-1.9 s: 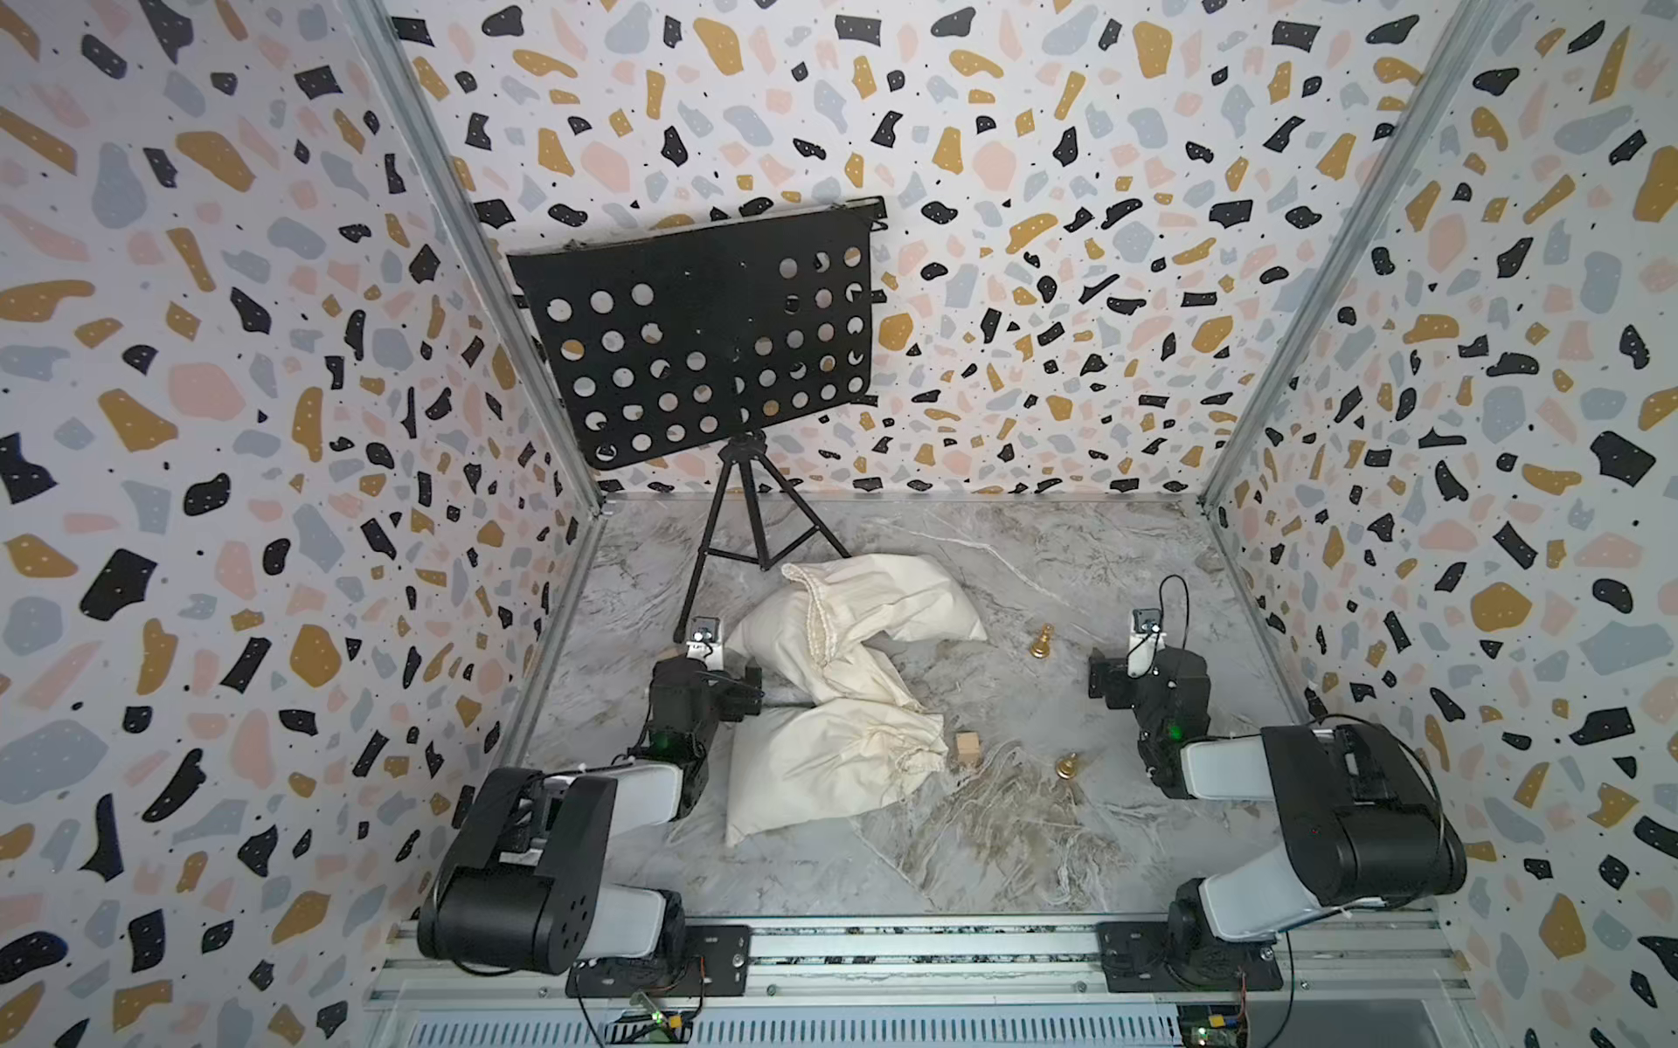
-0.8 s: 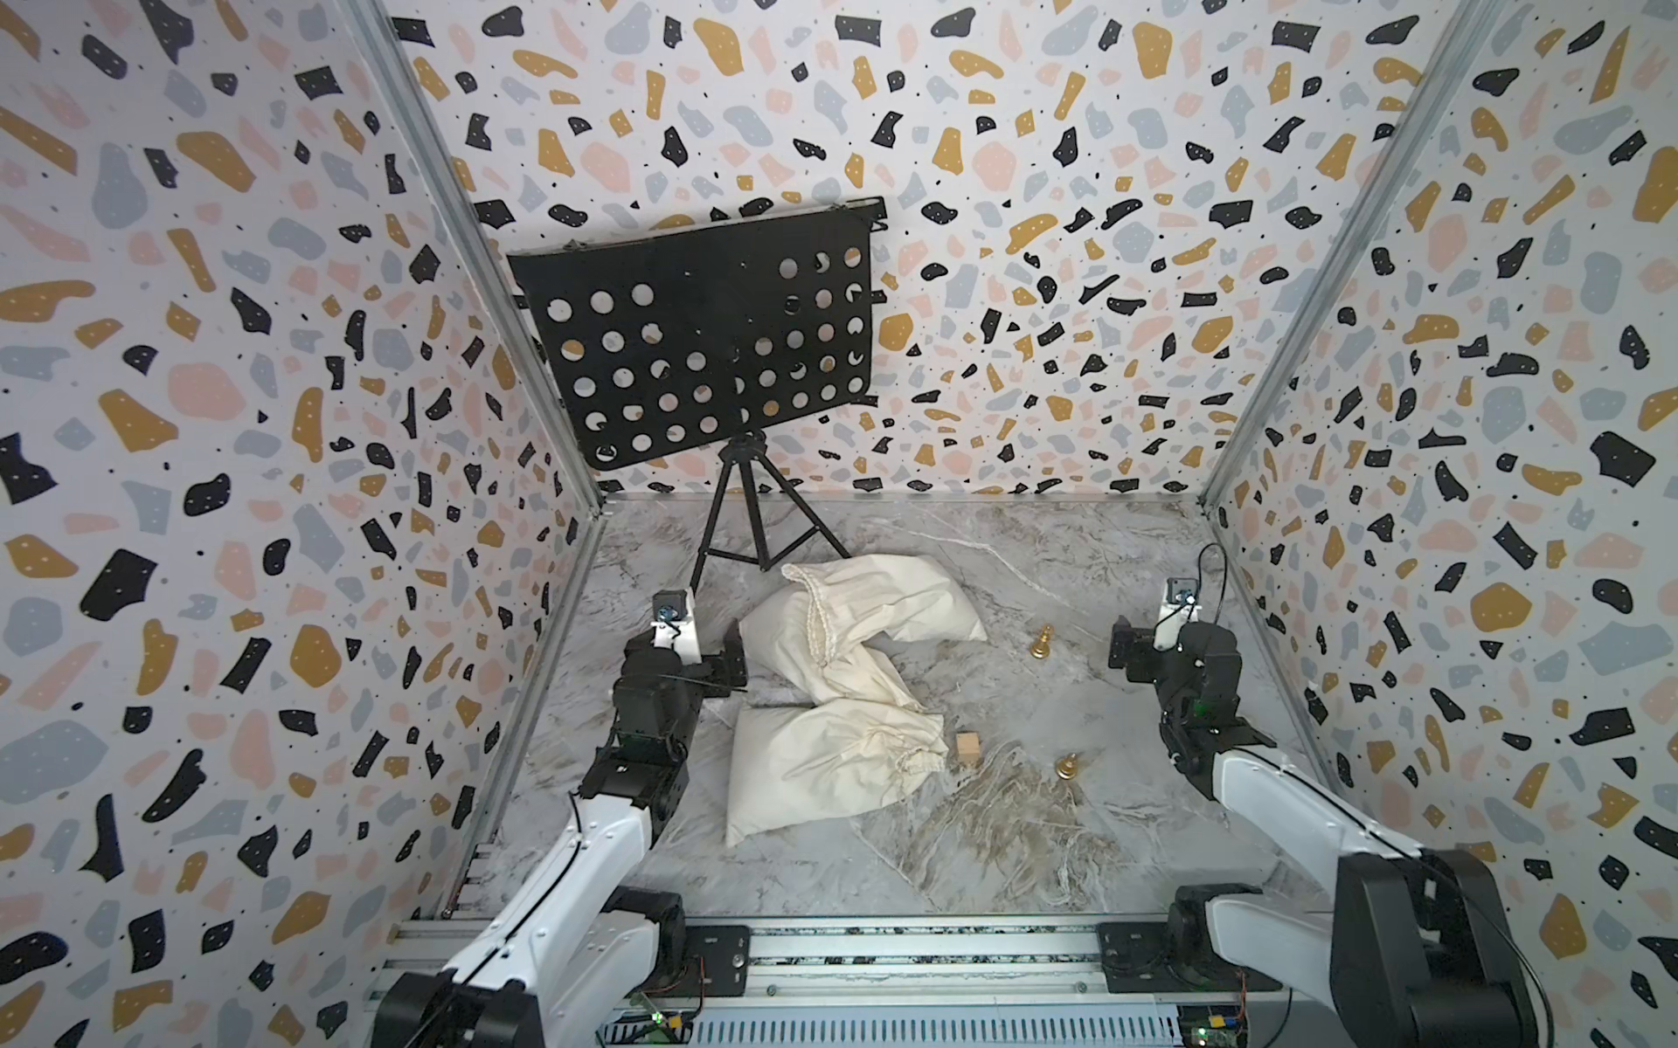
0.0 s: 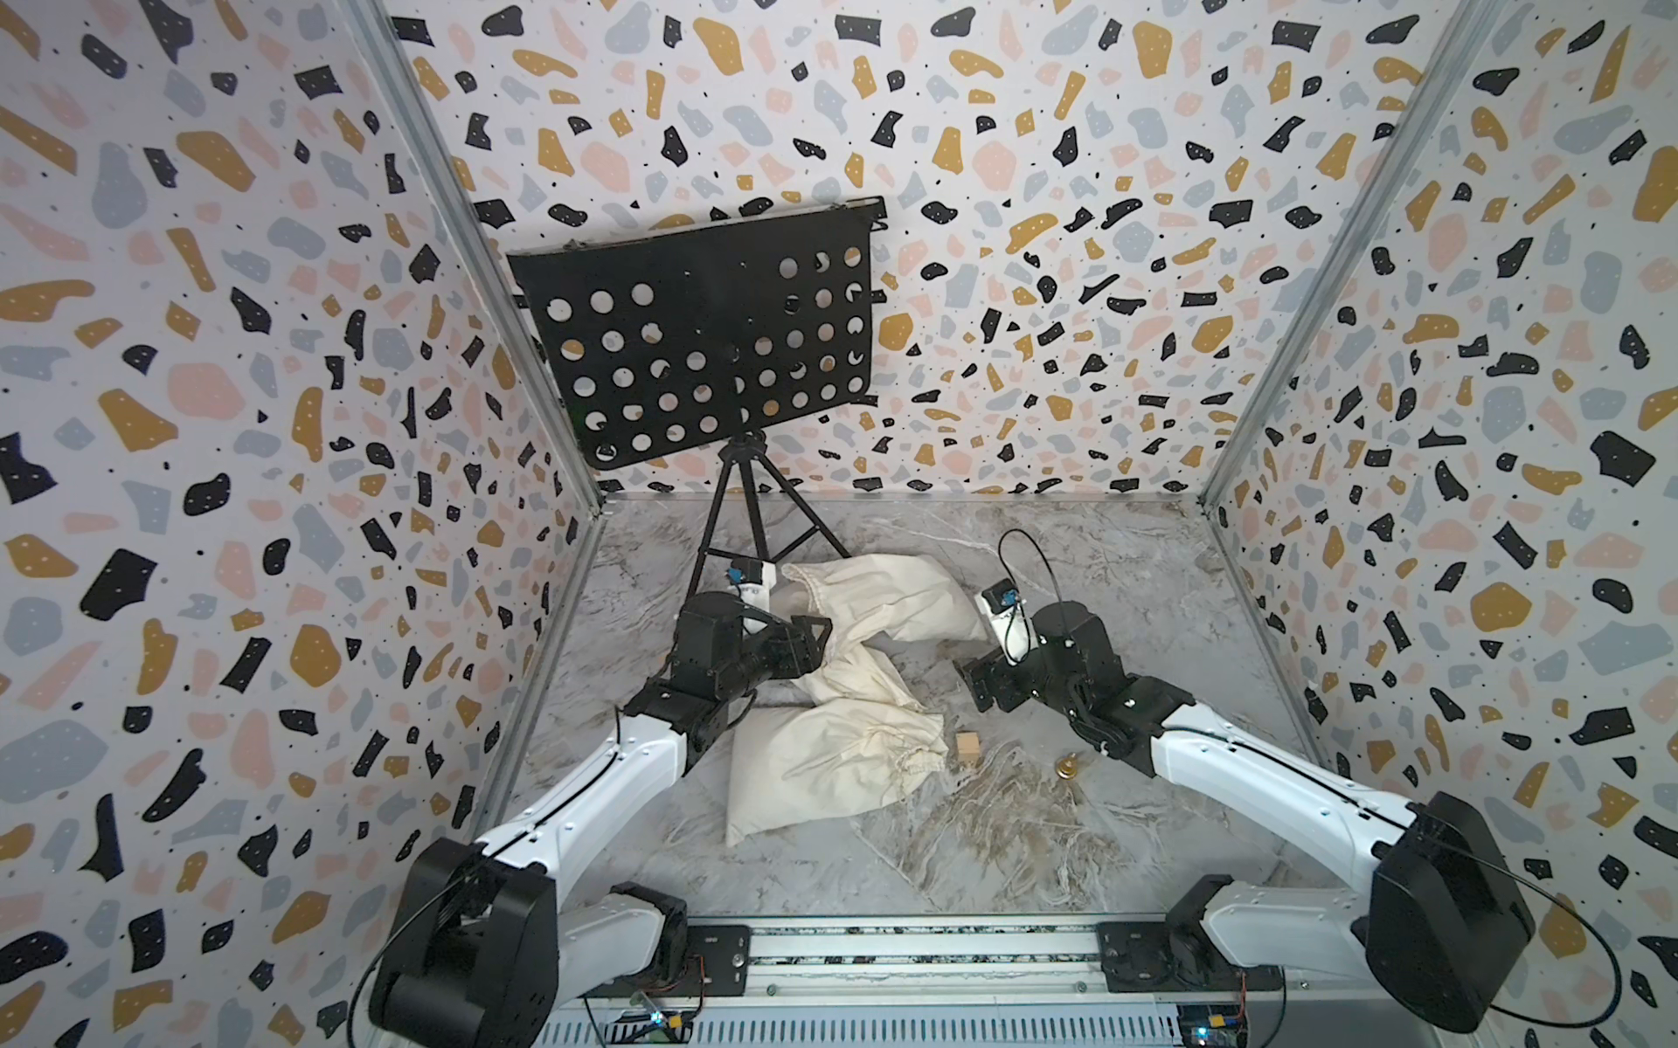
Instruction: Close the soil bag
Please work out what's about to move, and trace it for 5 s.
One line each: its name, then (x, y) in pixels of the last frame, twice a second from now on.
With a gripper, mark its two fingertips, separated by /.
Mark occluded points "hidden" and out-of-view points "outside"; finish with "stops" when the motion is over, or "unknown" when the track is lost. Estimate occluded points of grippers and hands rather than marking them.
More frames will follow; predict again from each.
cream drawstring soil bag: (886, 597) (886, 597) (886, 597) (892, 599) (903, 596) (917, 590) (920, 597) (916, 591) (915, 587) (946, 601) (955, 615)
robot's left gripper: (793, 626)/(829, 622) (852, 612)/(852, 612) (903, 593)/(903, 593) (919, 588)/(919, 588) (898, 577)/(898, 577) (843, 529)/(880, 544) (923, 577)/(958, 618) (951, 556)/(981, 594) (973, 561)/(985, 579) (963, 519)/(971, 526) (915, 526)/(938, 543)
robot's right gripper: (956, 663)/(1008, 630) (927, 697)/(969, 656) (893, 689)/(927, 652) (885, 684)/(912, 658) (934, 629)/(935, 628) (954, 544)/(955, 543) (961, 559)/(962, 558) (969, 558)/(970, 556) (978, 559)/(979, 558) (1057, 555)/(1059, 554) (1036, 543)/(1038, 542)

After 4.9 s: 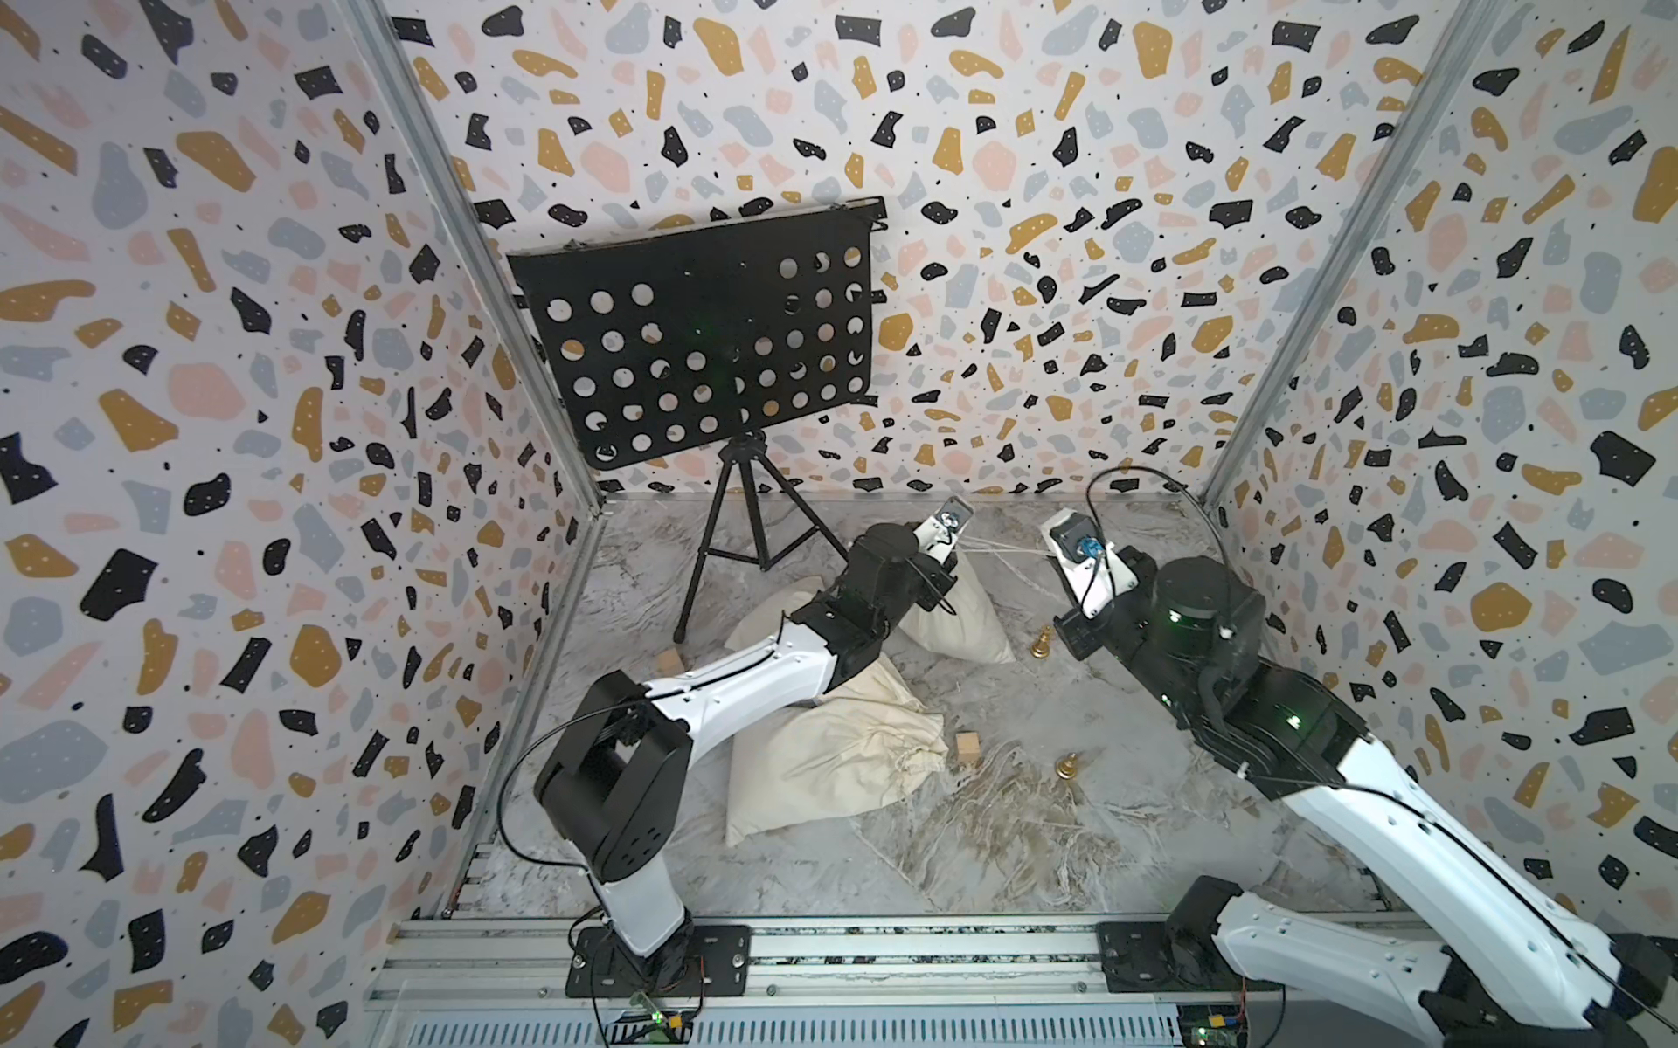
cream drawstring soil bag: (957, 613) (941, 629) (936, 632) (945, 619) (937, 622) (933, 634) (933, 637) (931, 631) (889, 618) stops
robot's left gripper: (930, 520)/(948, 534) (887, 545)/(928, 580) (930, 542)/(961, 582) (925, 529)/(932, 535) (904, 532)/(920, 542) (867, 575)/(908, 613) (910, 544)/(927, 561) (887, 552)/(896, 558) (836, 552)/(868, 568) (821, 562)/(863, 593) (867, 537)/(904, 583)
robot's right gripper: (1054, 553)/(1056, 552) (976, 516)/(977, 515) (974, 530)/(975, 529) (1047, 546)/(1049, 545) (1040, 559)/(1041, 558) (962, 535)/(963, 534) (962, 541)/(963, 540) (1017, 559)/(1018, 558) (1011, 537)/(1012, 536) (924, 529)/(925, 528) (912, 520)/(913, 518)

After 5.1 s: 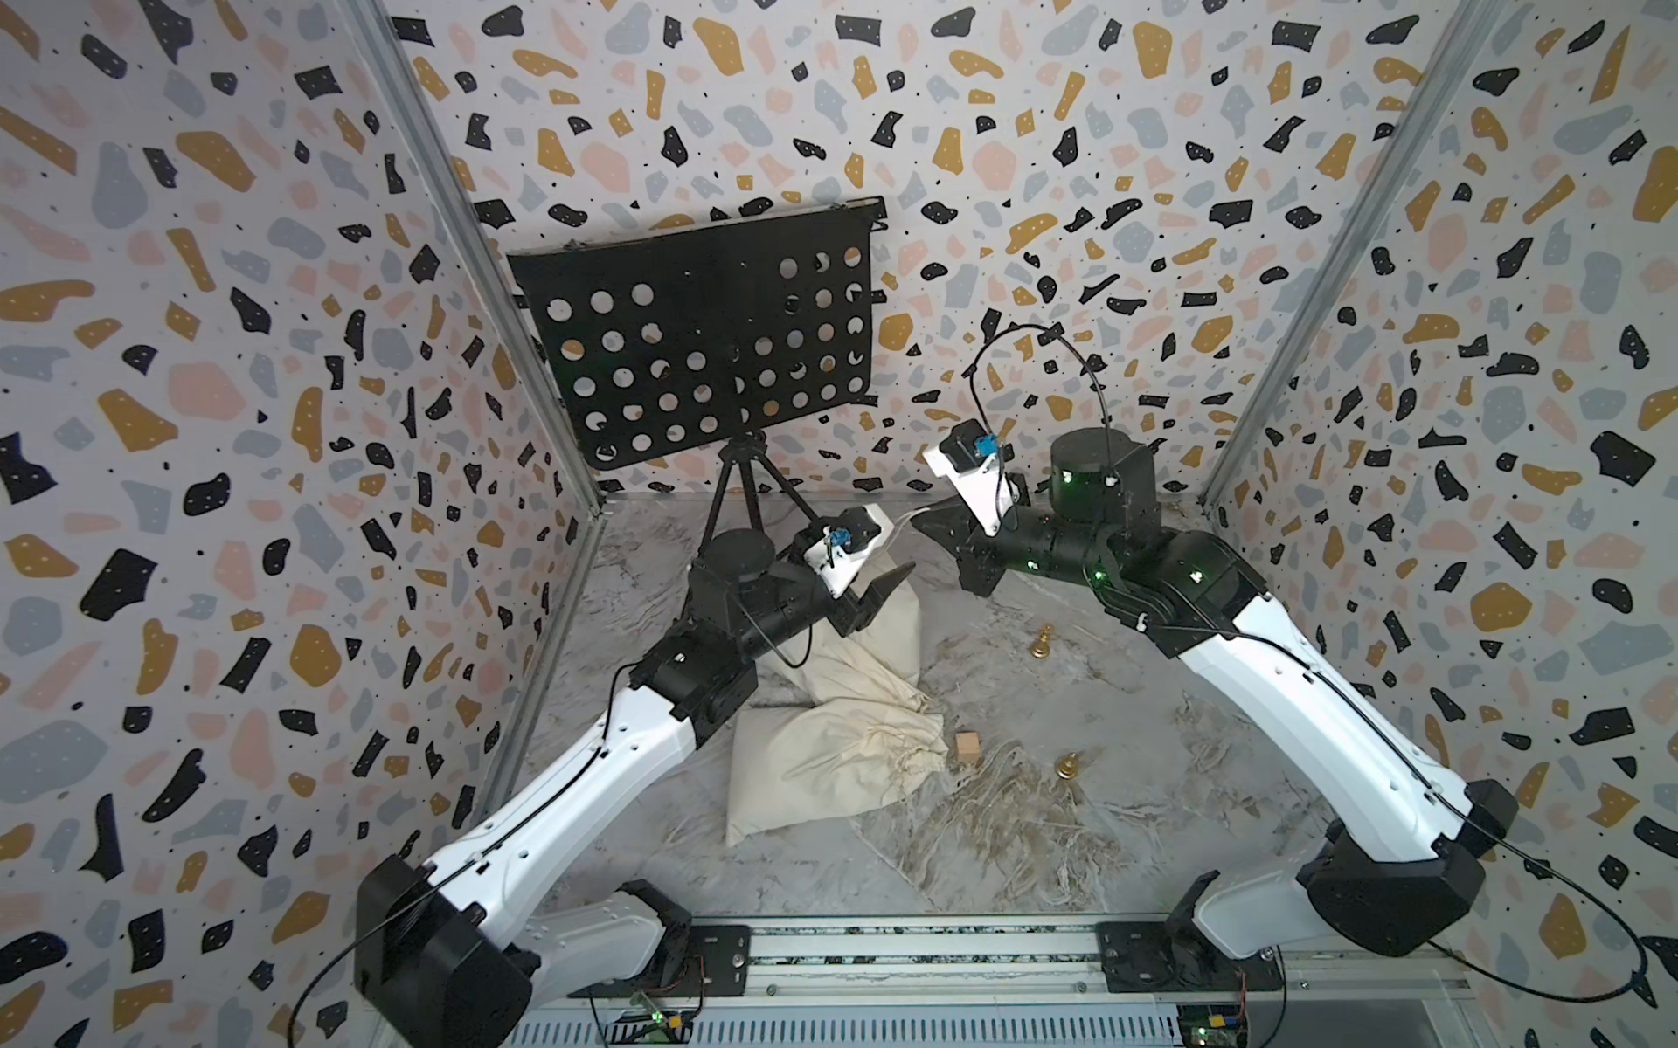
cream drawstring soil bag: (881, 618) (886, 608) (888, 619) (889, 621) (880, 623) (904, 594) (920, 599) (909, 604) (876, 585) (877, 603) (880, 619)
robot's left gripper: (878, 523)/(912, 565) (887, 488)/(887, 488) (891, 474)/(891, 474) (899, 478)/(899, 478) (881, 503)/(881, 503) (898, 463)/(898, 463) (895, 485)/(895, 485) (863, 491)/(863, 491) (826, 506)/(826, 506) (837, 533)/(837, 533) (846, 520)/(846, 520)
robot's right gripper: (911, 520)/(912, 519) (928, 538)/(952, 505) (903, 578)/(924, 549) (859, 542)/(867, 530) (852, 547)/(855, 542) (909, 490)/(913, 485) (914, 513)/(918, 509) (885, 525)/(890, 519) (866, 498)/(870, 494) (891, 541)/(895, 537) (914, 554)/(928, 537)

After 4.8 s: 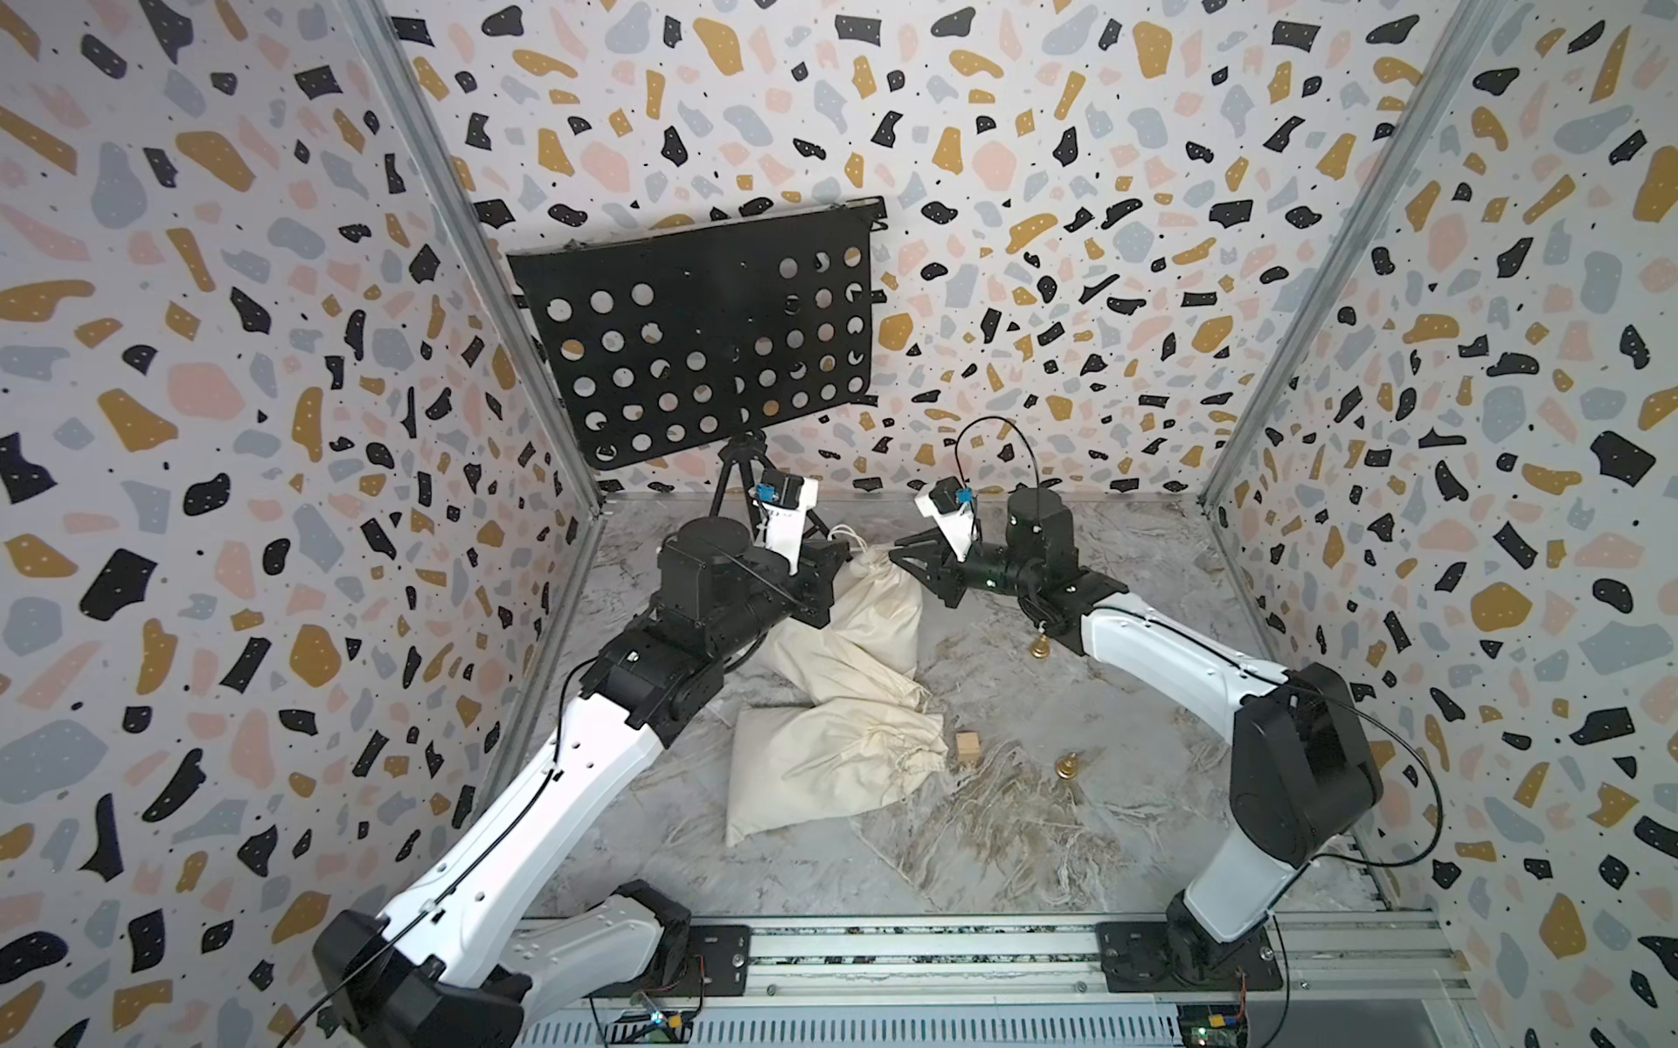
cream drawstring soil bag: (878, 608) (883, 631) (887, 654) (889, 659) (887, 647) (890, 627) (908, 601) (983, 556) (986, 561) (948, 608) (947, 613)
robot's left gripper: (843, 541)/(843, 541) (838, 499)/(838, 499) (851, 493)/(851, 493) (854, 493)/(854, 493) (841, 516)/(841, 516) (838, 497)/(838, 497) (837, 519)/(837, 519) (777, 556)/(831, 560) (853, 643)/(908, 668) (877, 736)/(923, 775) (907, 751)/(907, 752)
robot's right gripper: (897, 555)/(903, 546) (927, 573)/(952, 548) (888, 595)/(911, 556) (852, 562)/(862, 537) (854, 551)/(858, 546) (864, 537)/(872, 527) (898, 502)/(904, 497) (1018, 452)/(1025, 449) (969, 515)/(1005, 503) (1037, 605)/(1103, 588) (1044, 637)/(1108, 622)

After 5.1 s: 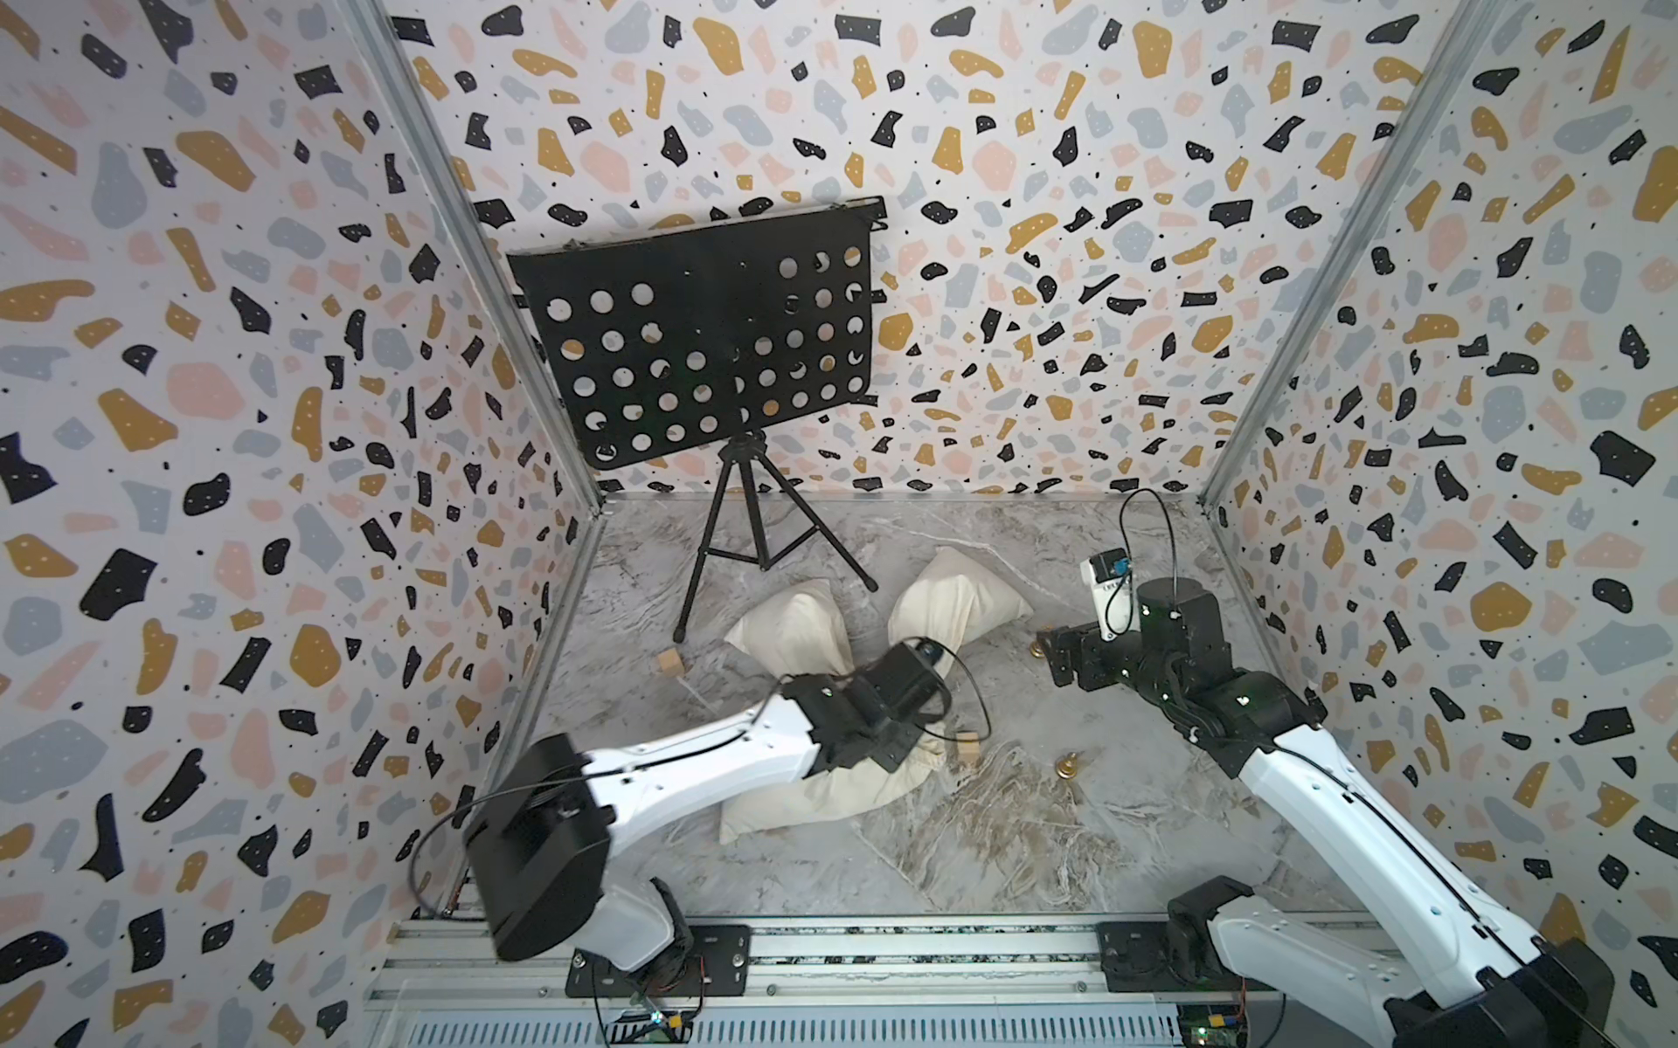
cream drawstring soil bag: (821, 768) (805, 707) (809, 707) (810, 707) (813, 703) (815, 700) (815, 700) (829, 689) (856, 669) stops
robot's left gripper: (894, 715)/(894, 716) (839, 600)/(839, 600) (854, 594)/(854, 594) (852, 593)/(852, 593) (847, 587)/(847, 587) (857, 586)/(857, 586) (860, 586)/(860, 586) (865, 576)/(868, 577) (812, 575)/(860, 600) (887, 567)/(922, 609) (908, 558)/(913, 563)
robot's right gripper: (1037, 637)/(1097, 621) (939, 677)/(980, 640) (876, 699)/(903, 666) (872, 656)/(873, 655) (908, 628)/(908, 627) (871, 684)/(888, 667) (862, 661)/(873, 652) (891, 615)/(892, 615) (886, 580)/(887, 578) (890, 580)/(891, 579) (925, 570)/(926, 569)

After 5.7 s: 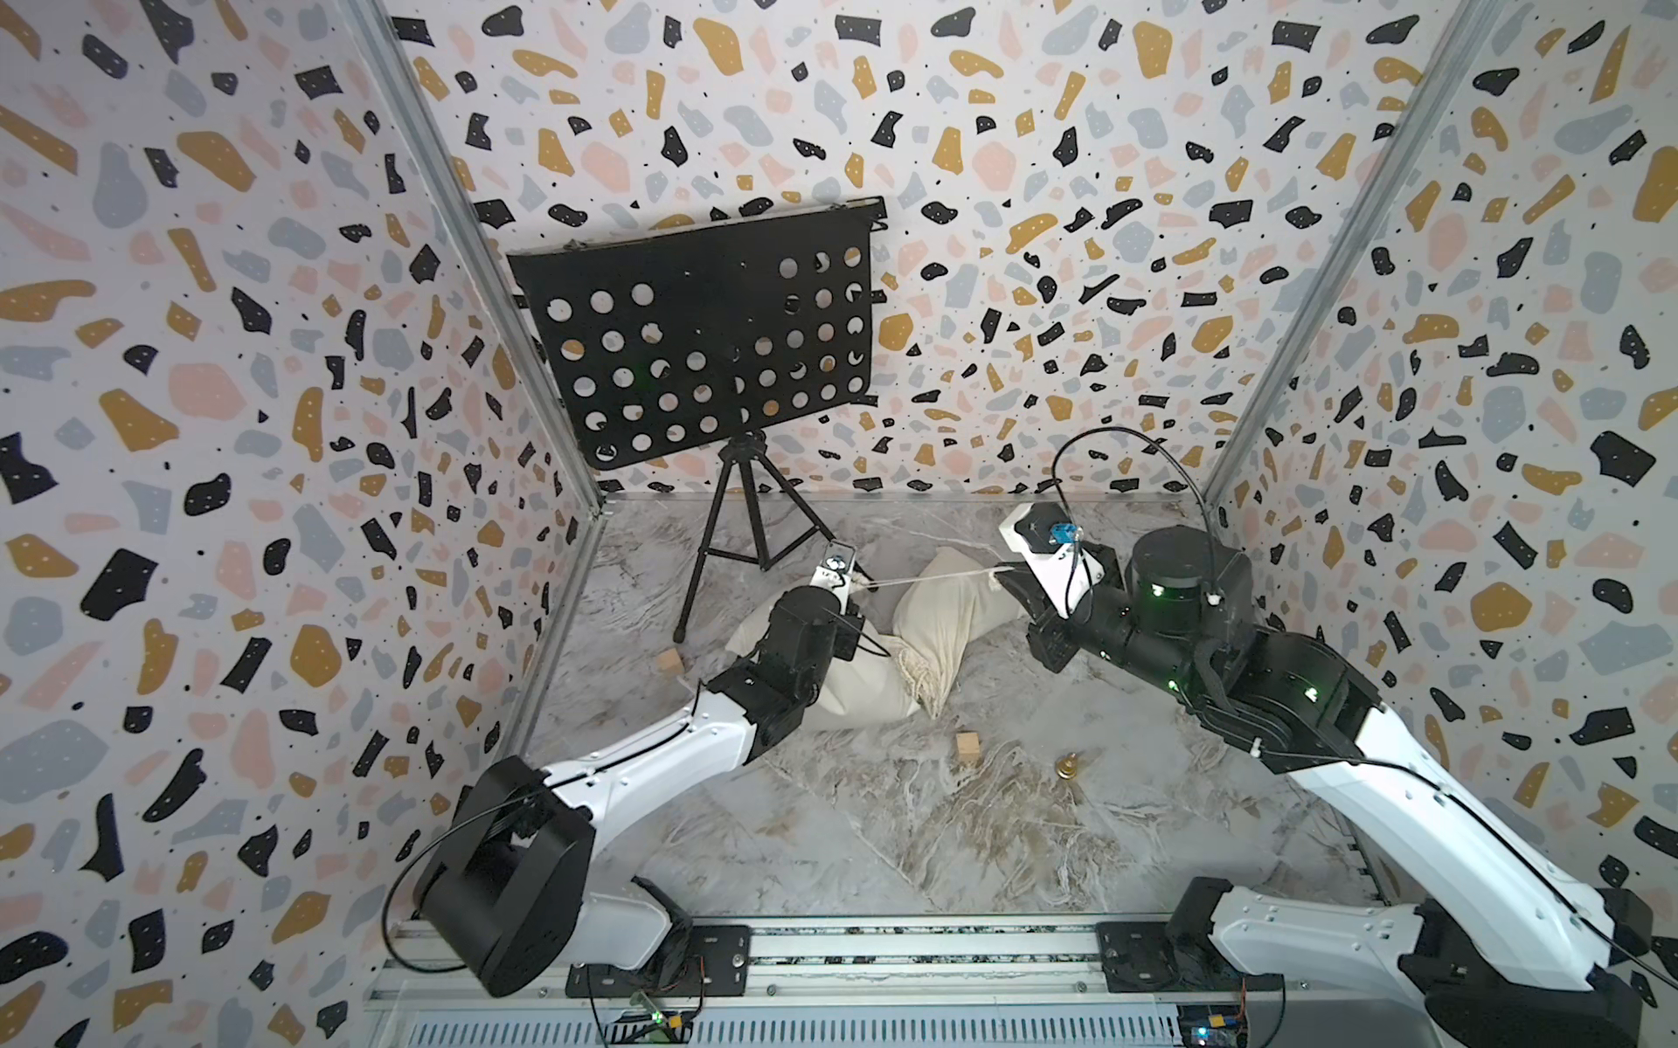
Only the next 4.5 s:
cream drawstring soil bag: (842, 676) (817, 681) (815, 681) (818, 679) (818, 681) (821, 680) (823, 678) (828, 671) (797, 680) (794, 676)
robot's left gripper: (827, 581)/(838, 584) (804, 599)/(847, 621) (866, 567)/(896, 599) (867, 553)/(890, 577) (845, 553)/(879, 587) (874, 557)/(874, 557) (863, 562)/(870, 568) (818, 585)/(828, 590) (783, 608)/(814, 625) (856, 524)/(890, 564)
robot's right gripper: (999, 569)/(1000, 568) (895, 547)/(896, 546) (897, 539)/(898, 538) (909, 538)/(910, 536) (917, 534)/(918, 533) (942, 544)/(943, 542) (992, 557)/(993, 556) (1034, 558)/(1036, 557) (968, 520)/(969, 519) (931, 498)/(932, 497)

